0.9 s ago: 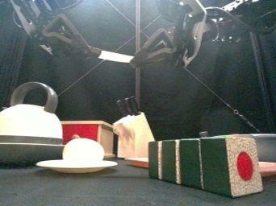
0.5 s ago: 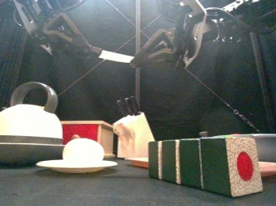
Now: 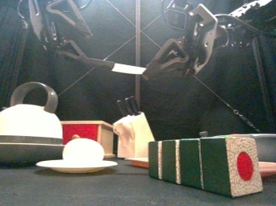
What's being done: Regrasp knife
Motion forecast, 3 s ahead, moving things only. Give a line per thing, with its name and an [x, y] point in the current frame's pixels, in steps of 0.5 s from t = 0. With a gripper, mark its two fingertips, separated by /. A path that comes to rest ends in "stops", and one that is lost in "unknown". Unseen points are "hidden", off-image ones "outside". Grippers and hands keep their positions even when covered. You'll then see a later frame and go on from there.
left gripper: [91, 36]/[89, 61] [75, 51]/[76, 52] [80, 49]/[85, 59] [86, 48]/[94, 66] [91, 48]/[101, 72] [93, 55]/[101, 74] [96, 61]/[102, 75]

